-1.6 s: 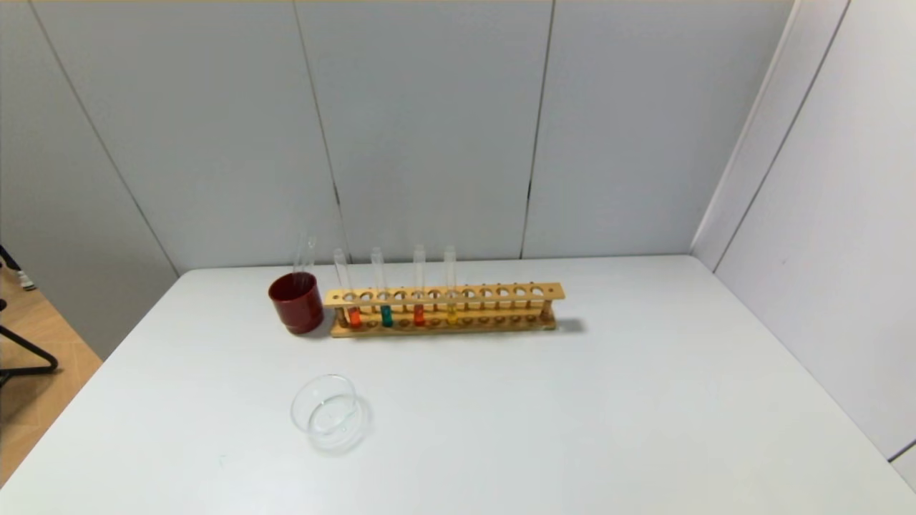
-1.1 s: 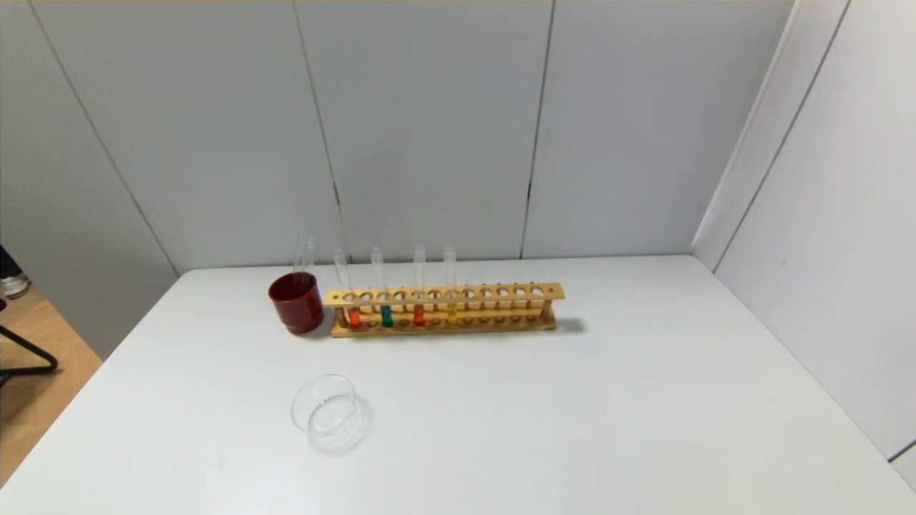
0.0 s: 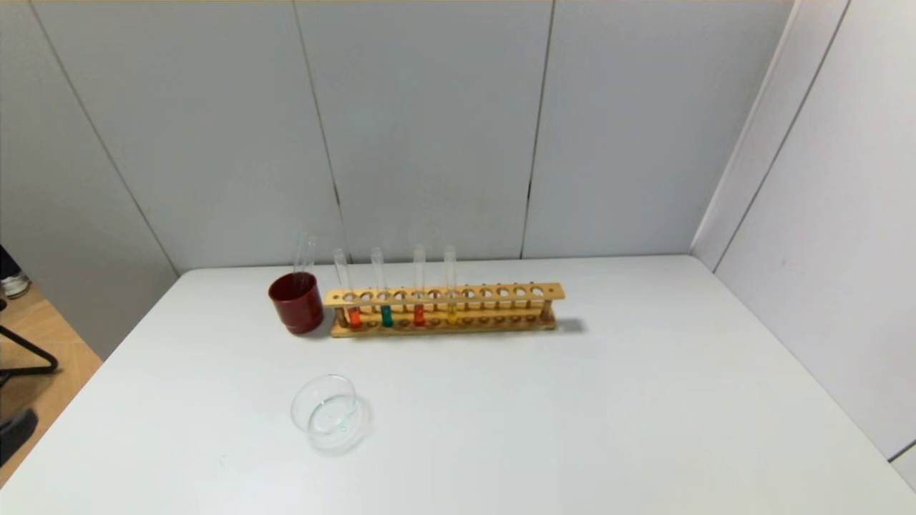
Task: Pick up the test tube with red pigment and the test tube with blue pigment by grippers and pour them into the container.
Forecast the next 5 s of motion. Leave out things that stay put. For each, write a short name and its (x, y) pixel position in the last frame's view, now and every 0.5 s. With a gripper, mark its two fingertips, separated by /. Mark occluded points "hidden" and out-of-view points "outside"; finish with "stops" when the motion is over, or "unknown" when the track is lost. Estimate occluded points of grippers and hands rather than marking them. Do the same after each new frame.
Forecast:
test tube with orange-red pigment: (348, 289) (348, 289) (348, 289) (348, 289) (348, 289) (348, 289) (347, 289) (345, 283) (340, 266) (310, 230) (254, 210)
robot's left gripper: outside/(17, 404) (117, 244)/(201, 251) (234, 249)/(298, 255) (275, 261)/(331, 267) (296, 264)/(349, 270) (314, 267)/(363, 273) (328, 270)/(368, 276) (346, 277)/(354, 278) (341, 262)/(349, 263) (318, 213)/(327, 213) (262, 184)/(274, 184)

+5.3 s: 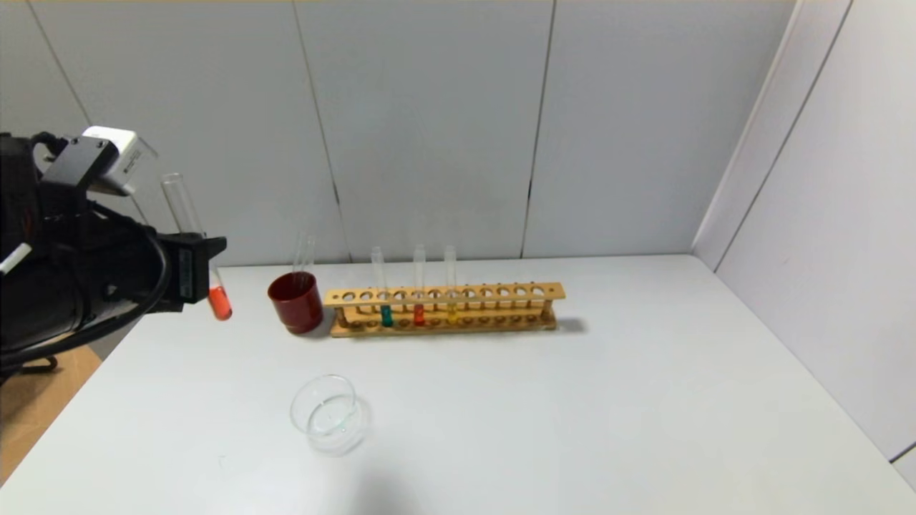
test tube with orange-red pigment: (197, 248) (196, 309) (215, 340) (226, 329) (233, 333) (237, 343) (240, 353) (253, 356) (276, 352) (275, 346) (277, 344)
robot's left gripper: (207, 229)/(220, 230) (202, 292)/(215, 295) (234, 324)/(244, 330) (234, 312)/(242, 319) (244, 315)/(249, 325) (254, 330)/(256, 341) (260, 342)/(261, 353) (259, 348)/(259, 358) (292, 346)/(291, 356) (282, 334)/(280, 343) (286, 334)/(283, 343)

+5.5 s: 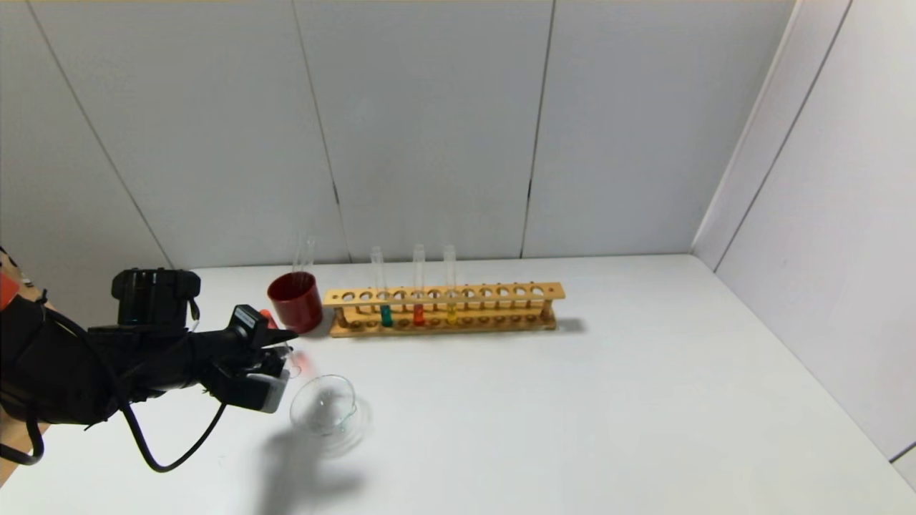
test tube with orange-red pigment: (279, 342) (281, 341) (289, 343) (291, 338) (294, 338) (296, 332) (298, 331) (296, 326) (292, 320) (289, 314) (290, 306)
robot's left gripper: (291, 335)/(288, 345) (293, 334)/(290, 343) (303, 338)/(299, 347) (305, 328)/(301, 336) (307, 333)/(302, 341) (306, 324)/(302, 331) (314, 324)/(309, 331) (307, 320)/(302, 326) (297, 309)/(291, 315) (302, 308)/(296, 314) (303, 301)/(297, 307)

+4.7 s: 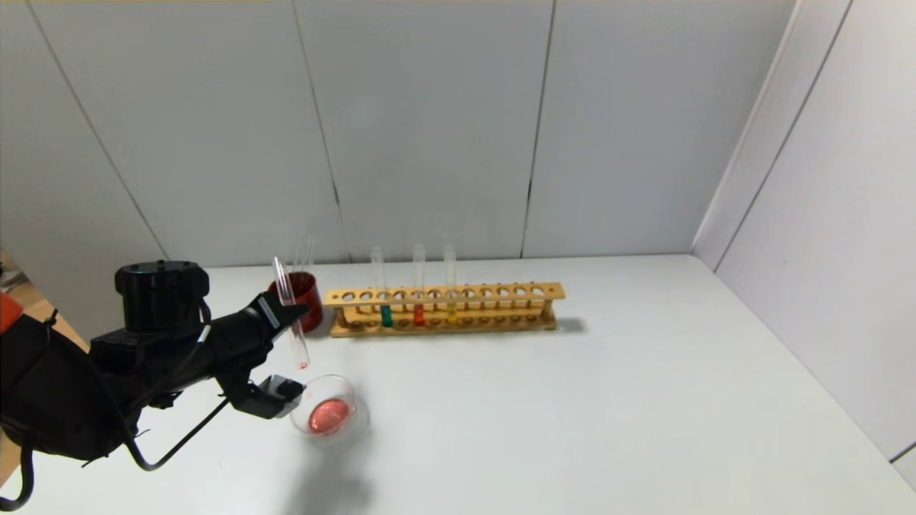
test tube with orange-red pigment: (291, 313) (289, 303) (288, 305) (248, 292) (245, 274) (251, 256) (255, 240) (268, 250) (278, 263) (280, 268) (282, 272)
robot's left gripper: (303, 308)/(297, 313) (303, 298)/(297, 303) (301, 299)/(295, 305) (261, 274)/(258, 283) (203, 265)/(209, 276) (256, 246)/(266, 250) (258, 227)/(267, 229) (273, 237)/(281, 239) (275, 251)/(282, 254) stops

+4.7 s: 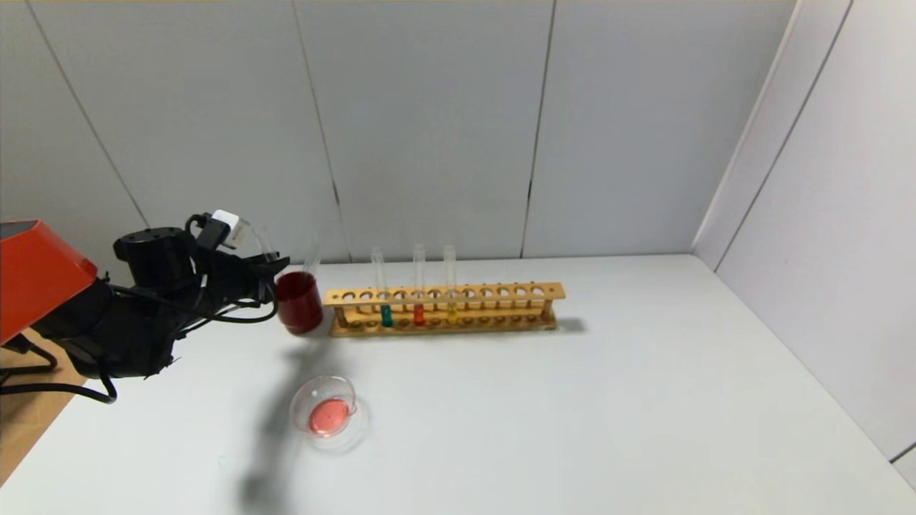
test tube with orange-red pigment: (281, 269) (284, 275) (298, 282) (304, 283) (305, 283) (305, 283) (305, 283) hidden hidden hidden hidden
robot's left gripper: (277, 253)/(285, 255) (277, 259)/(285, 261) (267, 251)/(292, 261) (241, 223)/(292, 239) (234, 215)/(295, 232) (292, 262)/(352, 276) (325, 274)/(381, 289) (340, 273)/(393, 285) (355, 269)/(406, 279) (371, 274)/(406, 281) (386, 264)/(394, 265)

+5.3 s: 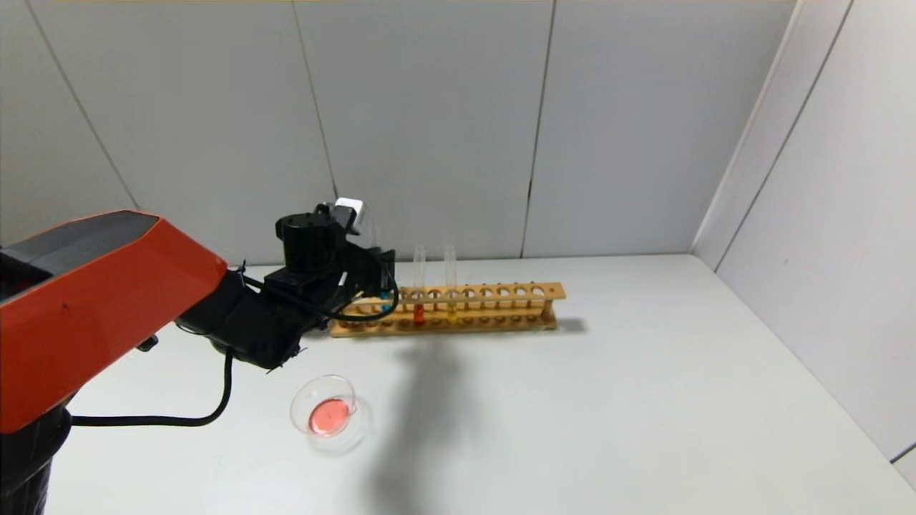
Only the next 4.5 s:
test tube with blue pigment: (379, 263) (359, 230) (335, 206) (280, 259) (223, 336) (243, 313) (227, 314) (235, 311) (236, 338) (238, 351)
robot's left gripper: (386, 250)/(395, 251) (374, 199)/(383, 201) (342, 177)/(353, 181) (285, 243)/(297, 248) (235, 306)/(247, 312) (256, 282)/(267, 289) (246, 298)/(253, 308) (256, 298)/(260, 309) (255, 323)/(257, 335) (259, 343)/(259, 355)

